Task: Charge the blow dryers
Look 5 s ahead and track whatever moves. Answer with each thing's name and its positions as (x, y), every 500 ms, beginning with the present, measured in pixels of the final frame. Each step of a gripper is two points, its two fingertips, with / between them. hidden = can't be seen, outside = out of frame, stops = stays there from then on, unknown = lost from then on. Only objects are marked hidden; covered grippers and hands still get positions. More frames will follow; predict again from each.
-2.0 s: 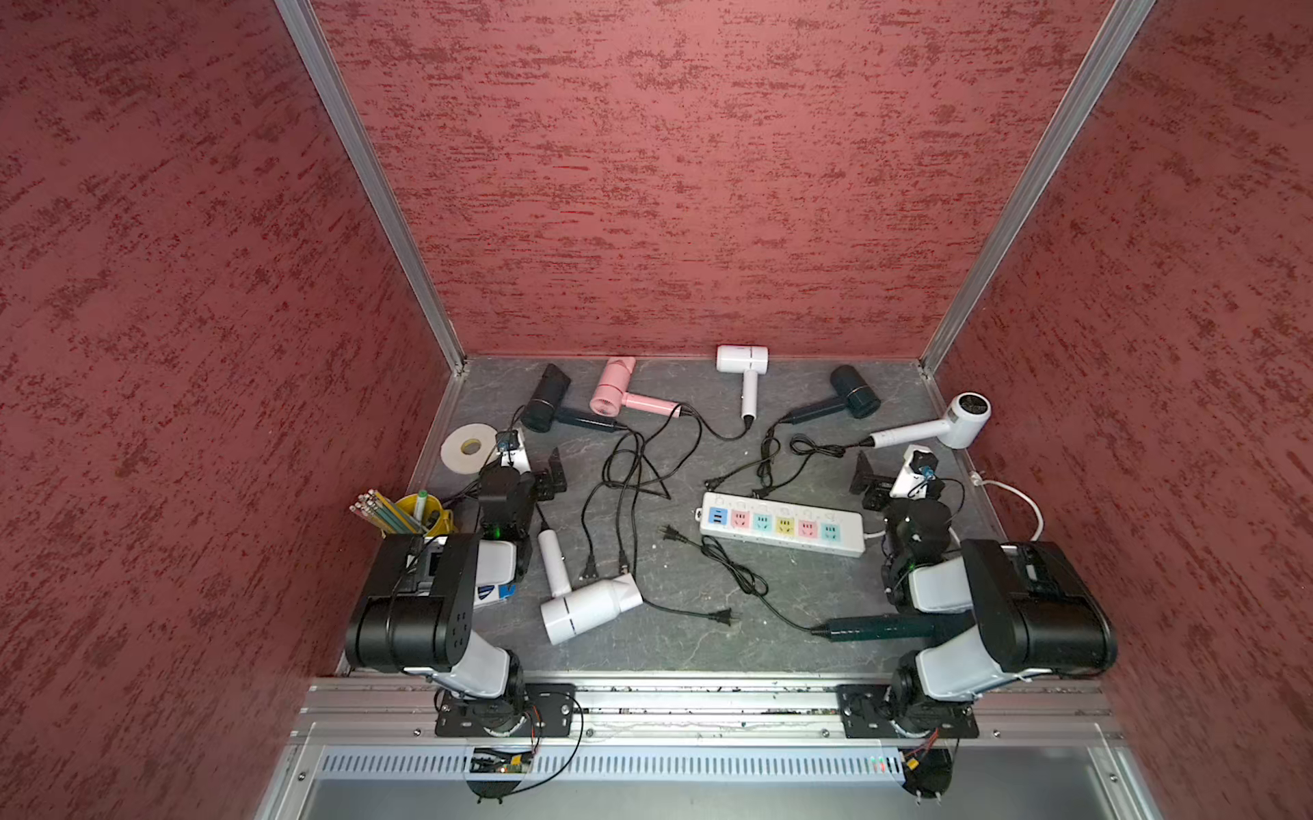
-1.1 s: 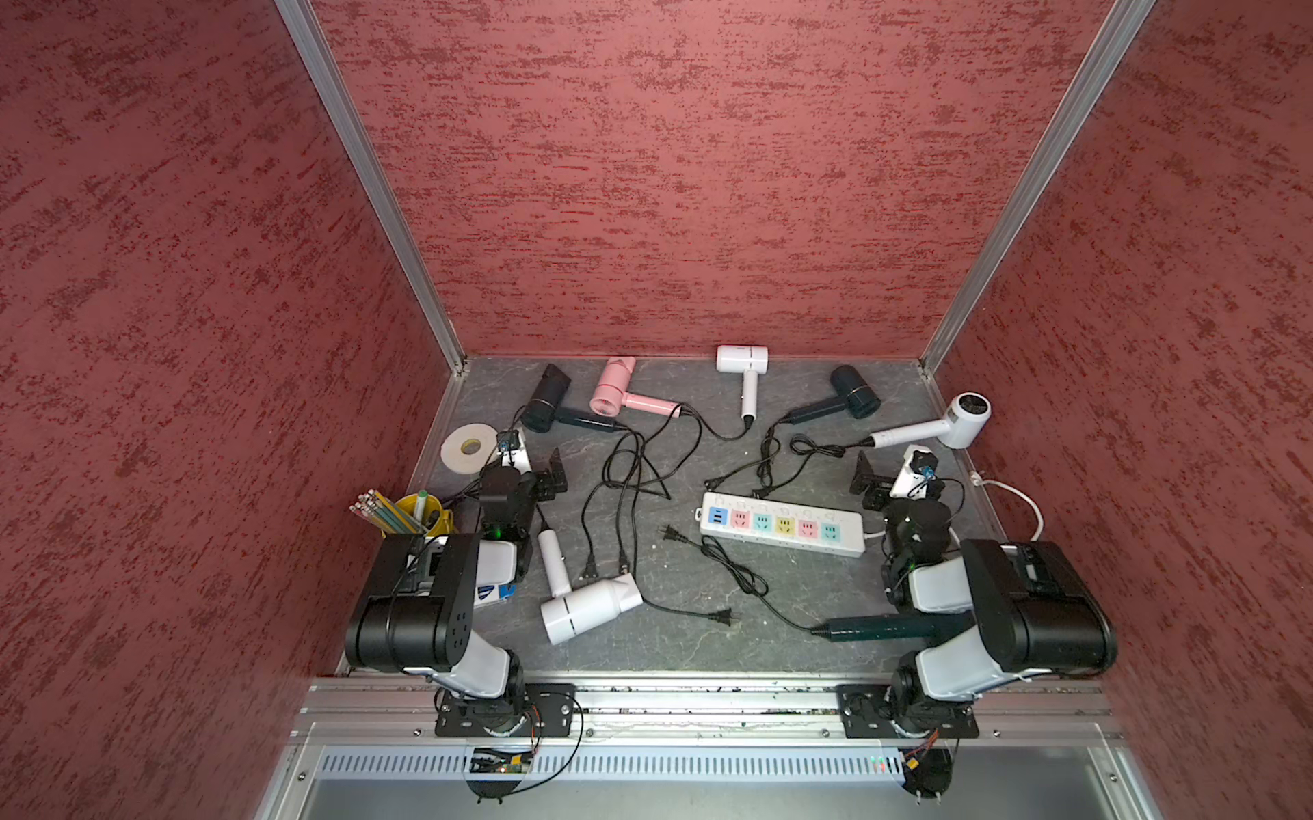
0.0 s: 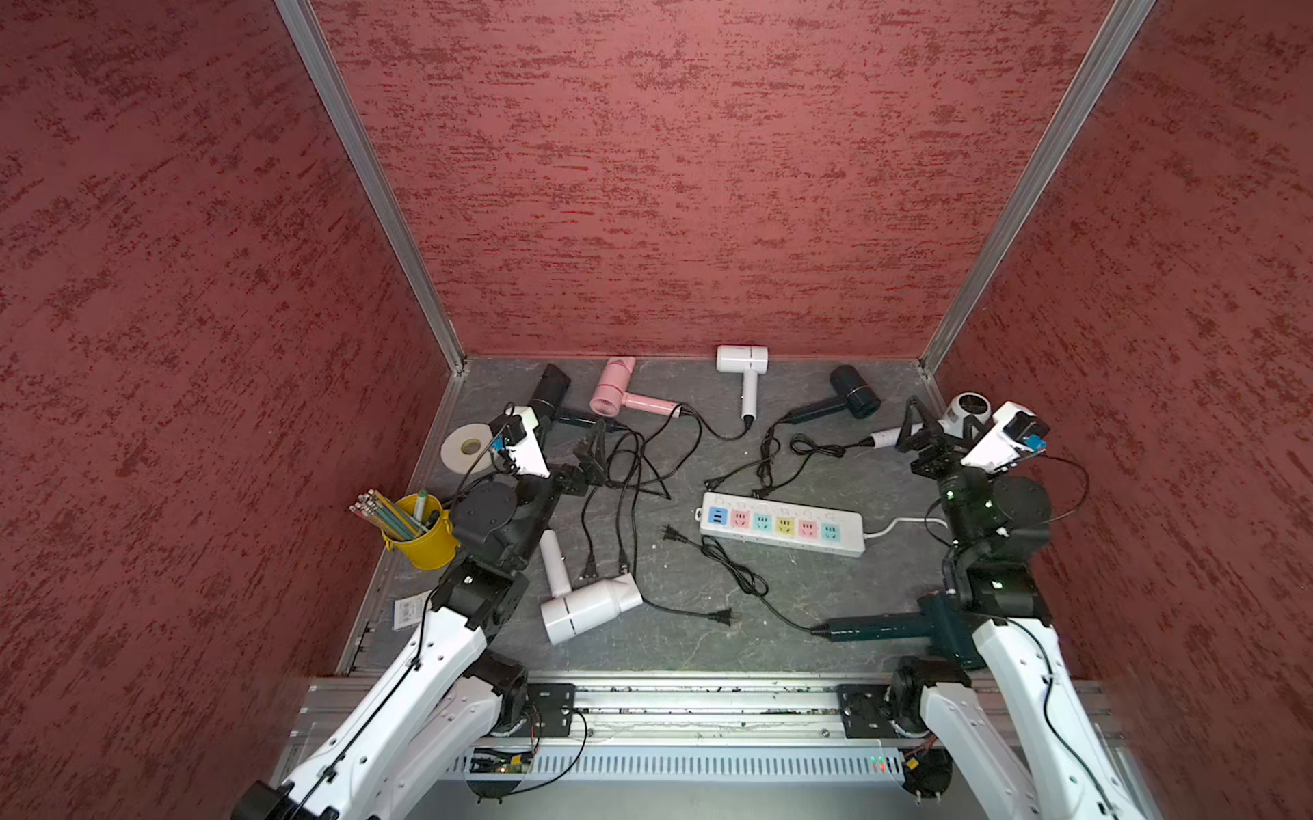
black plug of white dryer: (761, 492) (761, 492) (761, 492) (761, 492) (761, 492) (761, 492) (770, 490) (780, 488) (778, 510) (775, 533) (775, 533)
robot's left gripper: (550, 419)/(603, 423) (557, 454)/(607, 455) (589, 478)/(633, 474) (598, 472)/(644, 471) (602, 472)/(649, 473) (602, 473)/(650, 475) (605, 476)/(653, 478) (617, 474)/(666, 481) (674, 484)/(718, 502) (742, 504)/(776, 519) (727, 504)/(765, 518)
robot's right gripper: (913, 400)/(963, 417) (877, 442)/(915, 469) (854, 444)/(891, 471) (789, 446)/(834, 462) (787, 468)/(813, 477) (790, 469)/(804, 475) (796, 469)/(798, 469) (803, 444)/(805, 445) (814, 431)/(815, 431) (804, 423)/(805, 423) (784, 436)/(806, 444)

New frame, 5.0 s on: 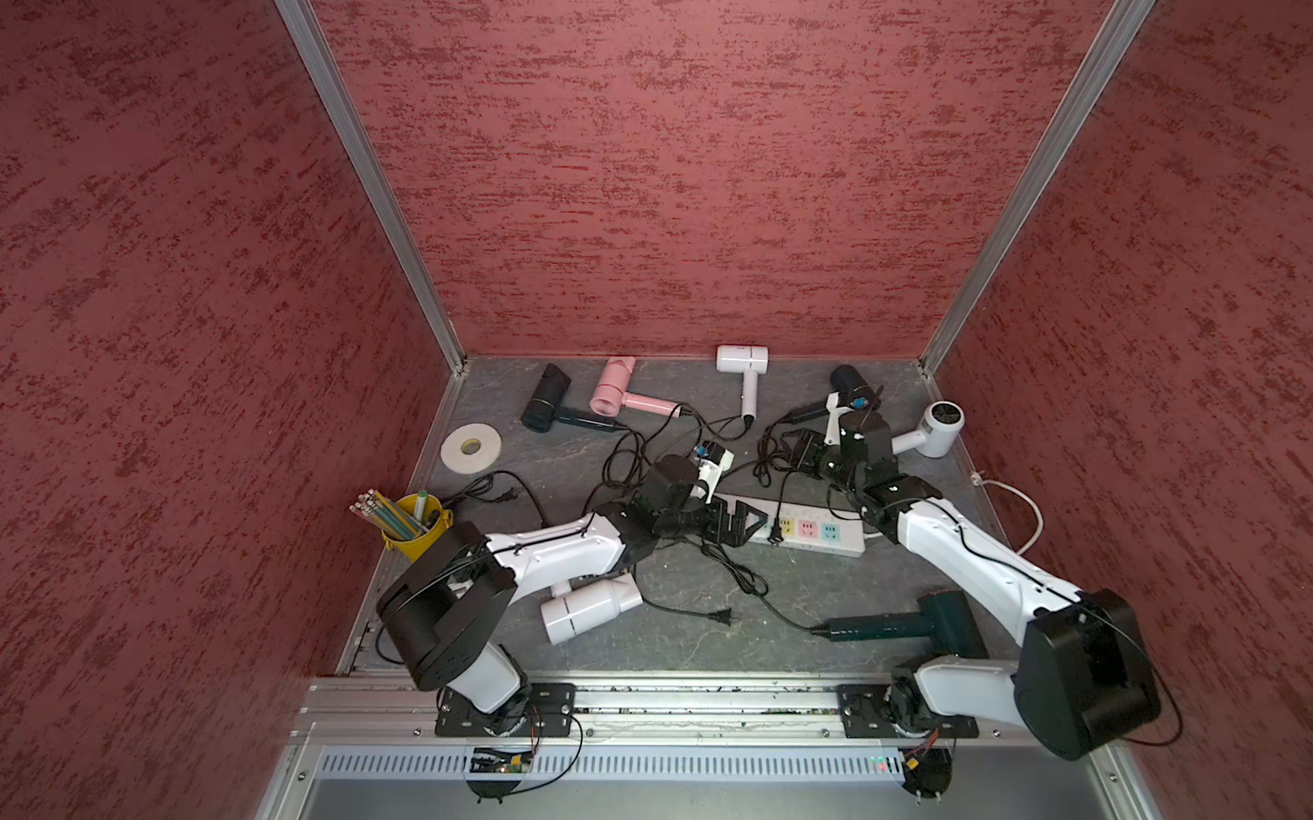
white blow dryer with dark round end: (921, 433) (921, 433) (921, 433) (921, 433) (920, 434) (912, 439) (905, 444) (901, 447) stops
black plug of white dryer: (775, 533) (775, 533) (775, 533) (777, 531) (778, 527) (781, 520) (784, 513) (786, 508) stops
robot's left gripper: (727, 504)/(765, 518) (678, 475)/(718, 485) (680, 492)/(719, 504) (696, 495)/(736, 515) (707, 502)/(745, 523) (737, 512)/(768, 526) (770, 500)/(785, 506) (782, 503)/(793, 509) (790, 514)/(793, 516) (778, 510)/(782, 513) (780, 504)/(784, 508)
robot's right gripper: (784, 436)/(806, 444) (769, 460)/(798, 468) (765, 489)/(787, 494) (768, 495)/(785, 498) (772, 483)/(774, 483) (779, 448)/(780, 449) (779, 455)/(780, 456) (779, 456)/(780, 456) (781, 458)/(782, 458) (778, 470)/(793, 478) (778, 490)/(788, 494)

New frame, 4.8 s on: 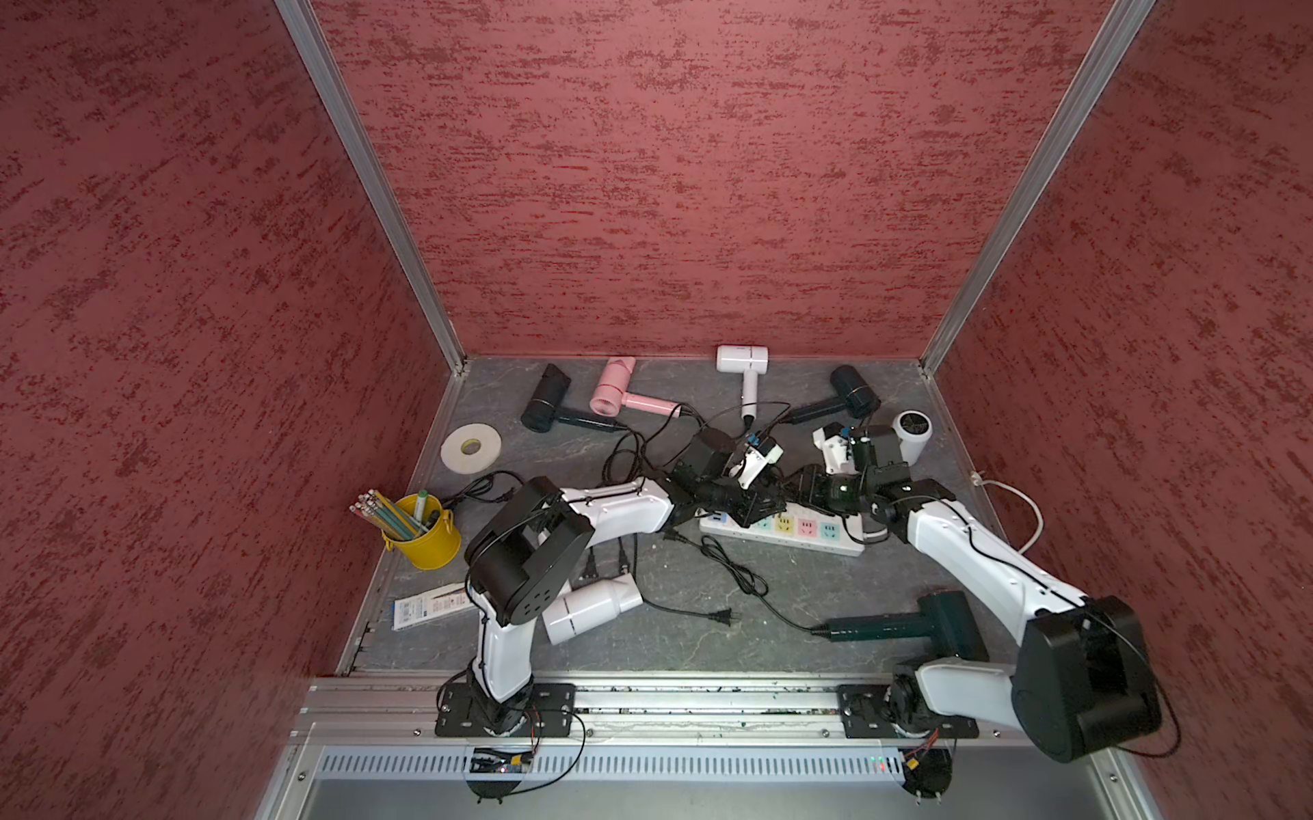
black plug of white dryer: (780, 502) (786, 500) (786, 500) (798, 497) (851, 484) (845, 496) (839, 508) (833, 521) (832, 514) (831, 511) (829, 527)
robot's left gripper: (780, 503)/(784, 507) (785, 507)/(789, 511) (784, 507)/(788, 512) (768, 485)/(791, 505) (705, 472)/(742, 490) (684, 473)/(722, 487) (687, 470)/(725, 483) (693, 480)/(730, 493) (695, 481)/(732, 494) (699, 483)/(736, 498) (705, 487)/(742, 503)
robot's right gripper: (779, 485)/(791, 490) (777, 488)/(785, 491) (777, 490)/(782, 492) (786, 487)/(789, 488) (868, 456)/(871, 458) (856, 490)/(859, 491) (842, 503)/(845, 504) (848, 487)/(851, 488) (844, 422)/(847, 423) (836, 480)/(839, 481) (835, 499)/(837, 500)

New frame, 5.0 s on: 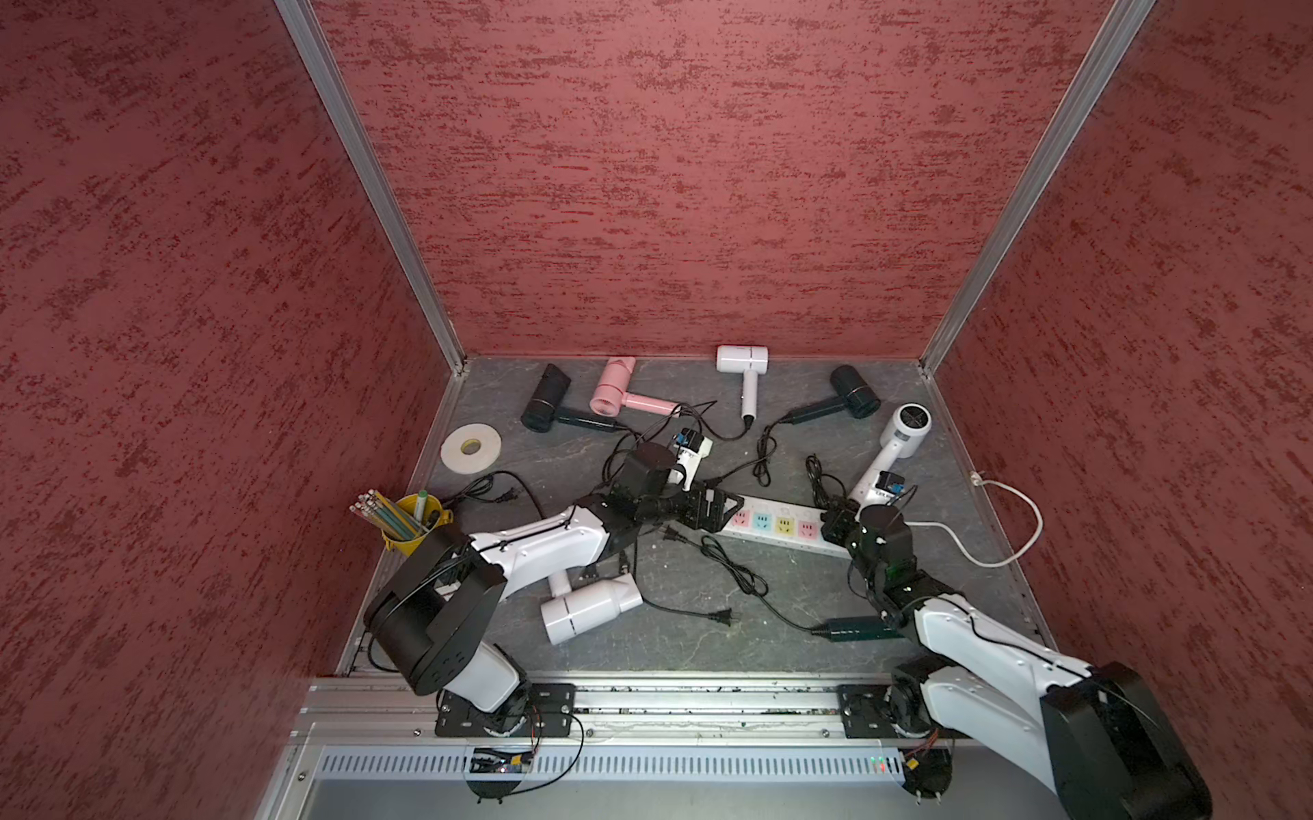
robot's right gripper: (835, 499)/(837, 500) (846, 507)/(849, 509) (849, 509)/(852, 511) (843, 506)/(846, 508) (840, 504)/(843, 505) (844, 503)/(846, 504) (837, 503)/(840, 505) (819, 511)/(822, 512) (818, 519)/(821, 520) stops

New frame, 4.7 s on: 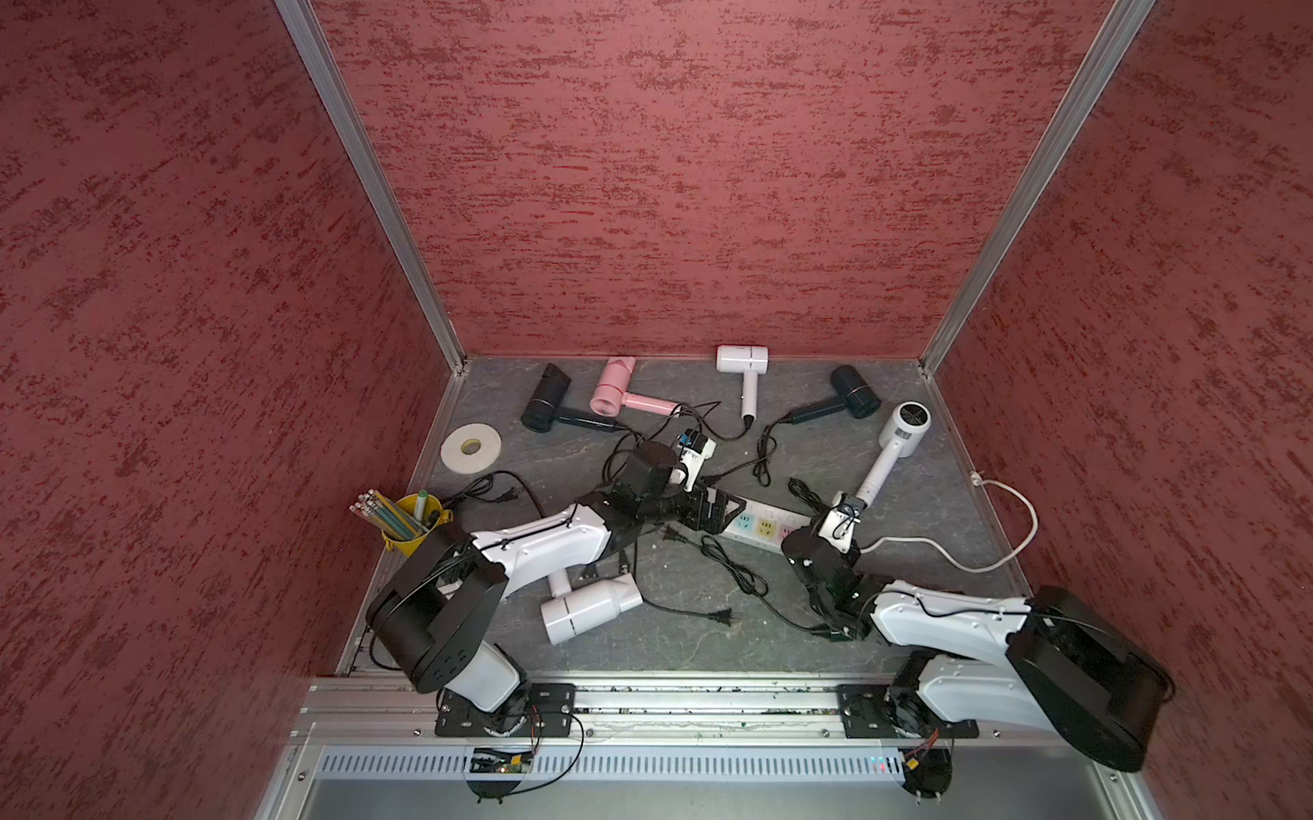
robot's left gripper: (708, 489)/(744, 506) (709, 489)/(746, 507) (709, 488)/(746, 506) (708, 488)/(745, 506) (708, 488)/(745, 506) (707, 488)/(745, 506) (707, 488)/(745, 506) (705, 484)/(743, 502) (695, 474)/(735, 492) (675, 469)/(713, 476) (667, 467)/(706, 474)
robot's right gripper: (814, 523)/(817, 524) (815, 520)/(818, 521) (798, 518)/(818, 526) (801, 524)/(819, 532) (802, 530)/(813, 534) (805, 525)/(812, 528) (817, 514)/(826, 517) (795, 507)/(843, 523) (782, 478)/(826, 494) (743, 442)/(780, 452) (747, 437)/(776, 447)

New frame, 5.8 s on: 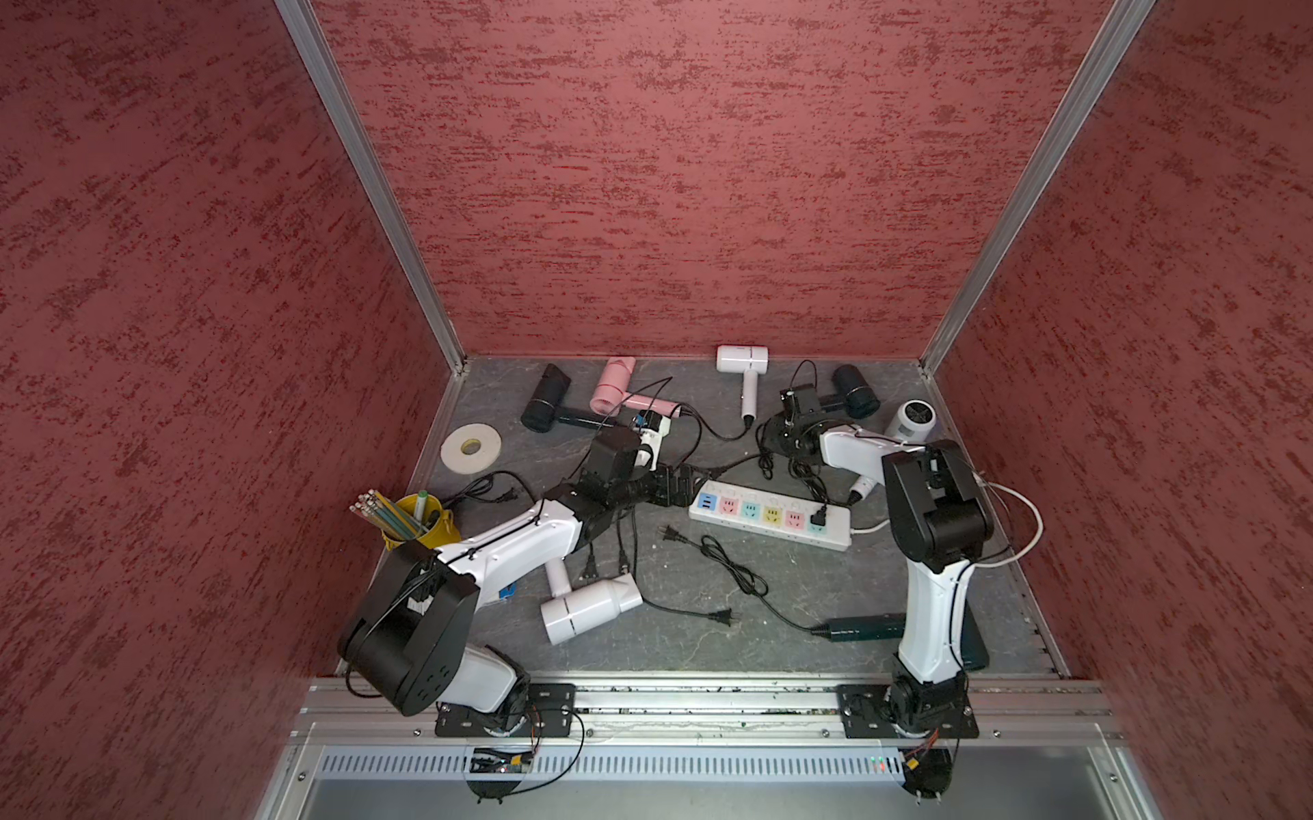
robot's left gripper: (668, 467)/(707, 475) (675, 473)/(714, 484) (684, 466)/(720, 479) (695, 451)/(723, 461) (701, 454)/(724, 463) (716, 464)/(734, 473) (729, 470)/(735, 473) (727, 460)/(732, 462) (746, 443)/(761, 452) (744, 453)/(757, 463) (756, 459)/(761, 462)
robot's right gripper: (774, 435)/(786, 440) (792, 415)/(809, 422) (785, 435)/(821, 451) (793, 446)/(829, 464) (774, 472)/(806, 492) (774, 465)/(806, 484) (781, 450)/(809, 470) (770, 456)/(799, 475) (787, 446)/(824, 464) (787, 454)/(818, 464) (780, 473)/(801, 480)

